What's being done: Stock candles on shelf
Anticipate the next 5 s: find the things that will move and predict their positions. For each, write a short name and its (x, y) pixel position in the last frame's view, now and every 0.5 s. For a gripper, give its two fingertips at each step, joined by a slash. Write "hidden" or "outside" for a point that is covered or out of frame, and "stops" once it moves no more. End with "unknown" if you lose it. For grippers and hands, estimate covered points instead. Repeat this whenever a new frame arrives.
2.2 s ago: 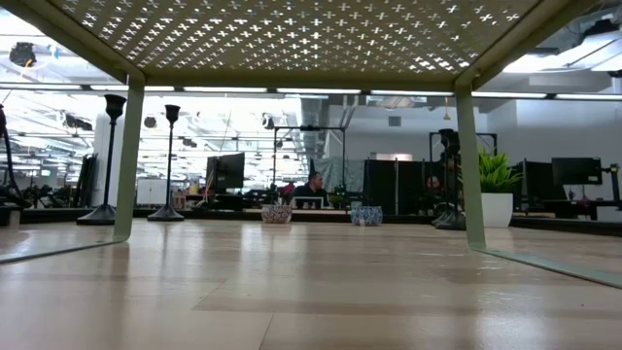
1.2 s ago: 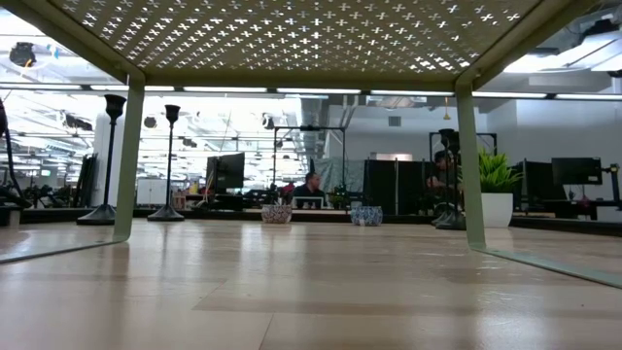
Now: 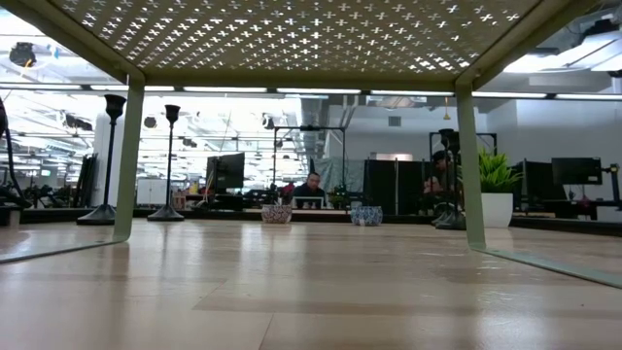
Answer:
black candlestick holder: (109, 160) (109, 160) (109, 160) (109, 160) (109, 160) (109, 160) (109, 160) (109, 160) (111, 160) (152, 127) hidden
left gripper: outside outside outside outside outside (97, 106)/(126, 110) (102, 110)/(125, 112) (108, 115)/(122, 115) (114, 117)/(122, 117) (145, 80)/(154, 81) outside

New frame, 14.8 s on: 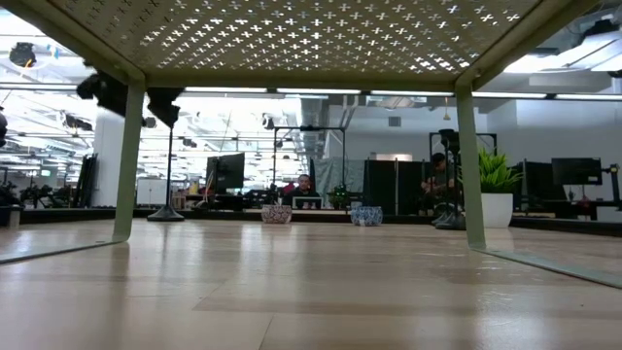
left gripper: (144, 125)/(172, 128) (152, 141)/(180, 141) (157, 140)/(183, 139) (159, 131)/(181, 128) (157, 134)/(179, 134) (158, 139)/(182, 140) (163, 143)/(186, 143) (168, 146)/(191, 145) (179, 112)/(204, 110) (186, 91)/(209, 84) (187, 99)/(203, 87)

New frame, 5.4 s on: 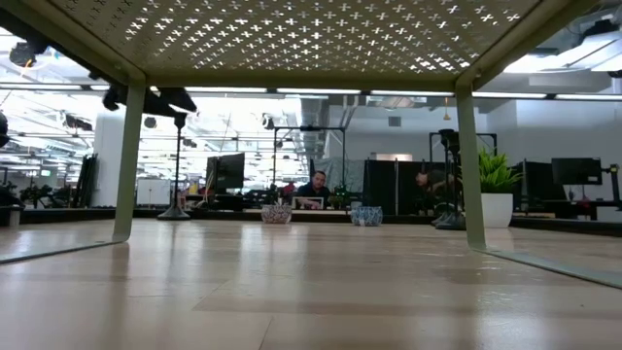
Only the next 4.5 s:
black candlestick holder: (177, 165) (177, 165) (177, 165) (177, 165) (177, 165) (177, 165) (180, 159) (189, 142) (225, 97) hidden
left gripper: (186, 116)/(195, 110) (185, 118)/(198, 114) (173, 132)/(191, 128) (162, 146)/(185, 143) (169, 150)/(186, 147) (176, 153)/(188, 151) (182, 149)/(190, 147) (184, 133)/(195, 131) (217, 82)/(226, 80) outside

